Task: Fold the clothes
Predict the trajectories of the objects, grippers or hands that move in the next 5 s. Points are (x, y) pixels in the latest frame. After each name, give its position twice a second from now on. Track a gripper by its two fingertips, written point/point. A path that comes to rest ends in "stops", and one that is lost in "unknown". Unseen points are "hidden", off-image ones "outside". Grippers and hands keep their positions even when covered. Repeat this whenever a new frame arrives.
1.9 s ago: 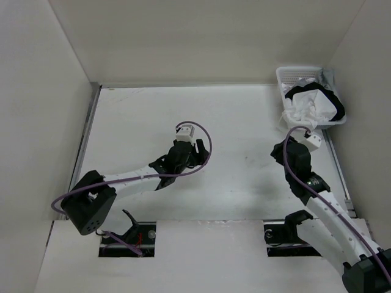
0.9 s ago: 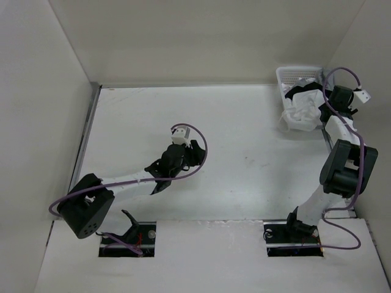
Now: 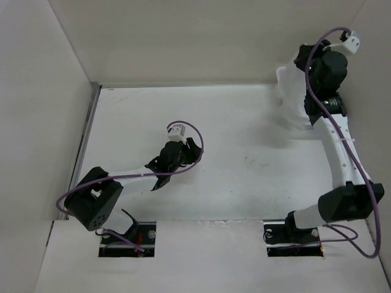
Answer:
white tank top: (296, 95) (228, 118) (210, 144) (210, 143) (210, 140) (207, 138) (203, 135) (199, 133) (197, 139) (195, 148) (198, 152)
robot's left gripper: (193, 150)/(202, 149) (163, 142)/(171, 138) (176, 157)/(186, 155) (179, 153)/(181, 152) (169, 131)/(175, 126) (218, 155)/(221, 155) (221, 154)/(228, 155) (225, 157)/(226, 157) (199, 165)/(201, 165) (182, 169)/(186, 168) (181, 173)/(186, 172)
robot's right gripper: (305, 46)/(305, 46) (233, 125)/(237, 126) (251, 152)/(253, 153) (237, 163)/(237, 163) (205, 180)/(210, 181) (260, 144)/(260, 145) (262, 149)/(264, 152) (260, 149)/(263, 153) (243, 145)/(249, 150) (234, 152)/(237, 155) (236, 161)/(236, 161)

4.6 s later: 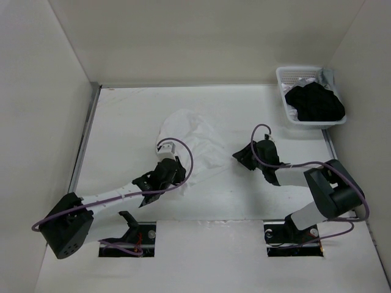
white tank top: (194, 150) (199, 152) (203, 154) (205, 155) (206, 149) (213, 135) (207, 130) (196, 112) (200, 91) (201, 119) (202, 146)
robot's left gripper: (181, 170)/(185, 169) (182, 173)/(188, 173) (183, 179)/(188, 178) (177, 192)/(183, 191) (184, 187)/(185, 187) (153, 117)/(154, 116) (147, 90)/(148, 89) (143, 69)/(144, 68) (154, 122)/(155, 121) (160, 171)/(161, 170) (162, 129)/(163, 129)
robot's right gripper: (234, 155)/(237, 158) (236, 160)/(236, 160) (246, 160)/(246, 160) (249, 164)/(249, 164) (249, 164)/(249, 164) (265, 118)/(265, 118) (267, 88)/(267, 88) (245, 65)/(245, 65) (244, 125)/(244, 125) (234, 185)/(234, 185) (245, 139)/(245, 139)

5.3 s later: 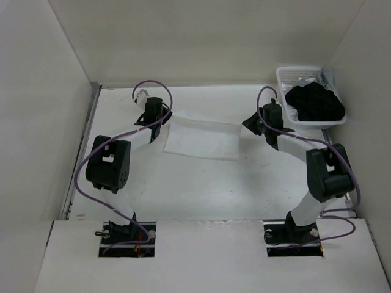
white tank top: (203, 139) (204, 138) (204, 138) (203, 141) (200, 161) (199, 180) (201, 168) (200, 165) (199, 172) (201, 173) (205, 173)
robot's left gripper: (167, 113)/(169, 111) (157, 144)/(162, 139) (162, 151)/(166, 147) (166, 149)/(167, 148) (158, 141)/(159, 140) (158, 156)/(159, 155) (162, 146)/(163, 145) (157, 154)/(158, 154) (156, 176)/(157, 175) (163, 173)/(166, 171) (176, 166)/(179, 165)
robot's right gripper: (243, 123)/(244, 123) (240, 141)/(240, 141) (237, 157)/(242, 160) (236, 158)/(236, 158) (239, 160)/(239, 160) (239, 167)/(239, 167) (241, 147)/(241, 147) (240, 160)/(240, 160) (240, 181)/(240, 181) (240, 177)/(248, 181) (236, 175)/(237, 176)

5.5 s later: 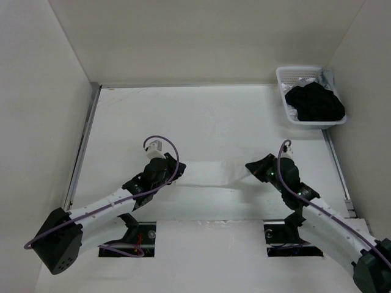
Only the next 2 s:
white tank top: (209, 173) (208, 172) (200, 172) stops
robot's left gripper: (181, 166)/(184, 164) (180, 161)/(183, 160) (174, 159)/(177, 157) (180, 164)/(183, 162) (154, 163)/(163, 156)
robot's right gripper: (246, 165)/(246, 165) (219, 162)/(219, 162) (187, 166)/(188, 166) (204, 162)/(204, 162) (242, 160)/(247, 162)

